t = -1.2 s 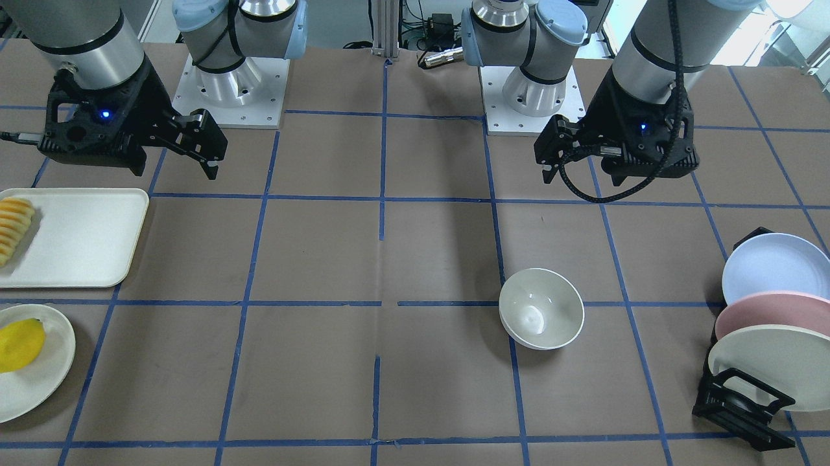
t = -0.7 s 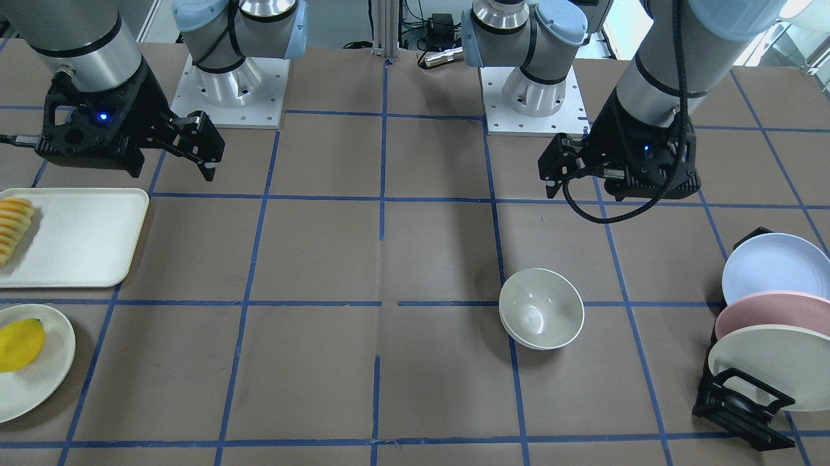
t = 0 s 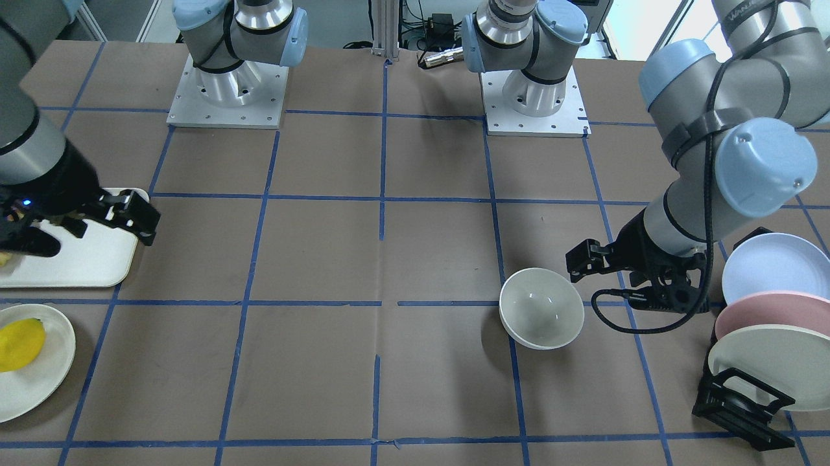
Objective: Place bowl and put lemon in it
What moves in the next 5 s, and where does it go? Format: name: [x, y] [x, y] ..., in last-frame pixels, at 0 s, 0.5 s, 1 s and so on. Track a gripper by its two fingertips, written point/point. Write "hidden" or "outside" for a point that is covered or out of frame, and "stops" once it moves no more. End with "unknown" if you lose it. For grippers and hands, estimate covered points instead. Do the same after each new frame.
white bowl: [541, 308] [541, 308] [541, 308] [541, 308] [538, 307] [486, 293] [426, 287] [386, 286] stops
yellow lemon: [18, 344] [18, 344] [18, 344] [18, 344] [18, 344] [19, 343] [10, 329] [23, 312] [86, 299] [150, 287] [236, 280]
robot's left gripper: [628, 281]/[574, 277] [612, 304]/[566, 302] [589, 307]/[549, 305] [572, 310]/[558, 310] [568, 311]/[568, 311] [533, 301]/[533, 301] [442, 292]/[442, 292] [426, 290]/[426, 290] [419, 290]/[419, 290] [459, 287]/[426, 286] [556, 242]/[511, 238]
robot's right gripper: [152, 237]/[89, 229] [65, 290]/[4, 282] [36, 335]/outside [30, 345]/outside [38, 348]/outside [39, 348]/outside [24, 341]/outside [22, 316]/outside [79, 296]/[40, 291] [170, 282]/[128, 279] [263, 275]/[223, 273]

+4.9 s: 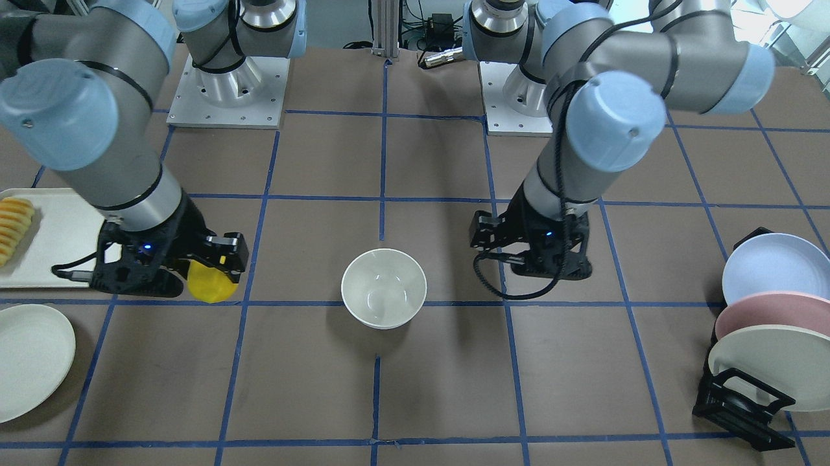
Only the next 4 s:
yellow lemon: [211, 278] [299, 285] [366, 289] [384, 290] stops
robot's left gripper: [526, 258]/[482, 255] [604, 196]/[554, 193] [589, 184]/[539, 182] [582, 191]/[533, 188] stops
robot's right gripper: [234, 275]/[193, 273] [330, 279]/[292, 278] [388, 284]/[353, 284] [404, 287]/[370, 289] [401, 287]/[369, 289] [400, 290]/[369, 291] [403, 288]/[354, 289] [347, 278]/[291, 277] [245, 252]/[184, 247]

